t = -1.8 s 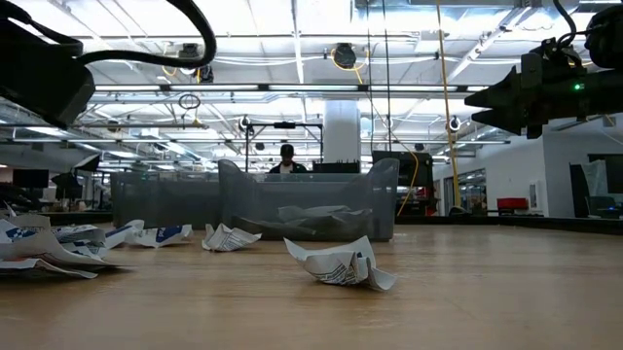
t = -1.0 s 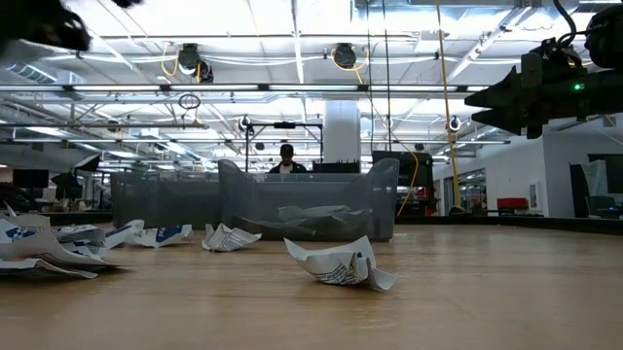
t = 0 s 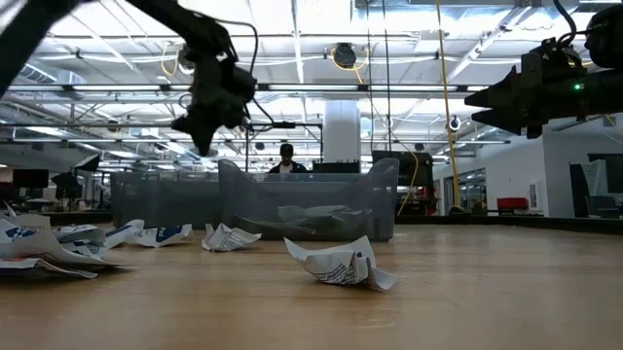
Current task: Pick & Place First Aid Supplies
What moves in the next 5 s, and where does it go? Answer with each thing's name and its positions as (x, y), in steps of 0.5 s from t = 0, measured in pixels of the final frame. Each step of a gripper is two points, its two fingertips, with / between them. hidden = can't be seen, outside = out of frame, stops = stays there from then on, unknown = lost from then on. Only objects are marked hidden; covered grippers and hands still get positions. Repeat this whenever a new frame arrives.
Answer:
small white wipe packet: (208, 152) (218, 181) hidden hidden hidden hidden hidden hidden hidden hidden hidden
white packet with red print: (35, 268) (35, 268) (35, 268) (35, 268) (35, 268) (35, 268) (35, 268) (35, 268) (59, 268) (102, 265) (92, 263)
white and blue gauze pad packet: (41, 245) (41, 245) (41, 245) (41, 245) (41, 245) (41, 245) (41, 245) (41, 245) (68, 244) (119, 243) (122, 243)
robot's left gripper: (201, 156)/(201, 156) (218, 187)/(218, 187) (218, 200)/(224, 199) (212, 182)/(233, 177) (192, 152)/(211, 144) (151, 147)/(164, 132) (113, 112)/(106, 53) outside outside (75, 272)/(75, 248) (72, 223)/(121, 193)

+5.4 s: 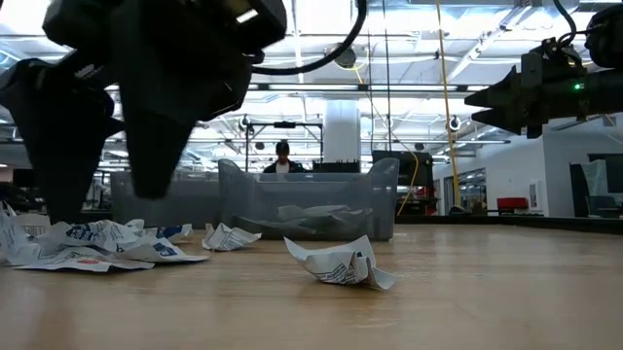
white packet with red print: (85, 261) (71, 259) (63, 262) (65, 261) (70, 147) (47, 52) (96, 76) (188, 131) (205, 153) hidden hidden
robot's left gripper: (67, 223)/(152, 200) (65, 272)/(166, 267) (56, 286)/(128, 289) (107, 290)/(111, 290) (100, 140)/(101, 140) (48, 39)/(48, 39) (121, 80)/(121, 80) (187, 132)/(187, 132) (217, 157)/(217, 157) (226, 200)/(227, 200) (215, 192)/(231, 188)

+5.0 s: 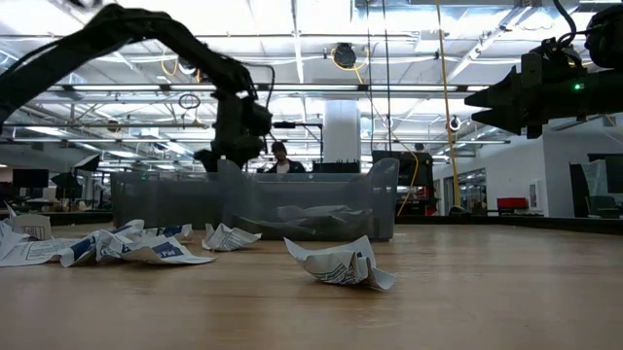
crumpled white printed packet: (27, 227) (27, 227) (27, 227) (27, 227) (29, 226) (41, 219) (45, 184) (71, 162) (133, 157) (195, 153) (217, 162)
robot's left gripper: (215, 192)/(231, 188) (206, 168)/(223, 161) (119, 163)/(132, 154) (48, 155)/(5, 133) (50, 179)/outside (39, 239)/outside (10, 242)/(7, 242) (23, 132)/(22, 132) (117, 125)/(117, 125) (199, 136)/(199, 136) (221, 180)/(220, 180)

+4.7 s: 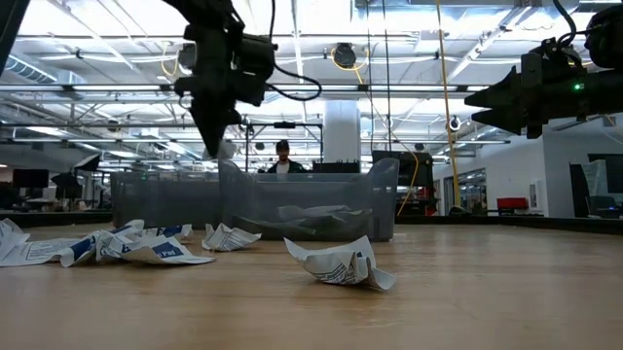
crumpled white printed packet: (220, 151) (215, 169) (210, 188) (206, 202) hidden hidden hidden hidden hidden hidden hidden
small white paper packet: hidden hidden hidden hidden hidden hidden hidden hidden (10, 213) (28, 190) (58, 151)
robot's left gripper: (212, 157)/(212, 157) (217, 189)/(217, 189) (220, 191)/(217, 188) (197, 172)/(220, 167) (151, 160)/(188, 155) (56, 150)/(99, 147) outside/(4, 169) outside outside outside (43, 146)/(43, 146)

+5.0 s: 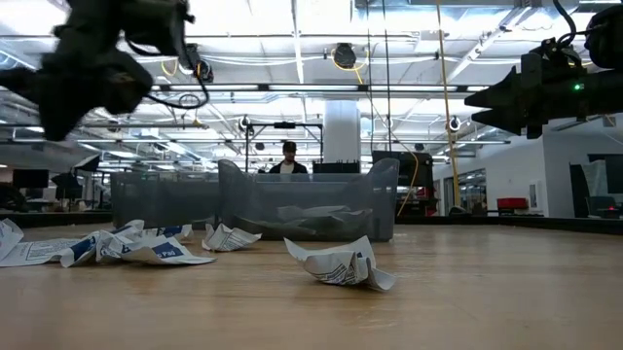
small white paper packet: (58, 151) (152, 153) (178, 182) (182, 201) hidden hidden hidden hidden hidden hidden hidden
crumpled white and blue packet: (5, 237) (5, 237) (5, 237) (5, 237) (5, 237) (5, 237) (5, 237) (5, 237) (5, 237) (10, 236) (12, 223)
robot's left gripper: (43, 146)/(43, 146) (142, 150)/(142, 150) (172, 177)/(172, 177) (177, 198)/(183, 198) (167, 183)/(198, 180) (152, 155)/(183, 151) (109, 135)/(149, 125) outside/(63, 83) outside/(41, 187) outside outside

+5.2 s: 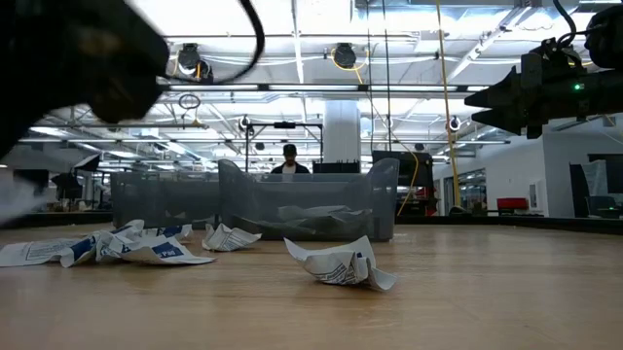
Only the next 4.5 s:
crumpled white and blue packet: (10, 199) (60, 107) (117, 117) (175, 160) (177, 187) (177, 201) (177, 207) stops
robot's left gripper: outside outside (140, 122)/(140, 122) (166, 159)/(166, 159) (167, 194)/(167, 194) (163, 202)/(179, 201) (151, 188)/(179, 185) (171, 156)/(196, 149) (133, 131)/(161, 118) outside

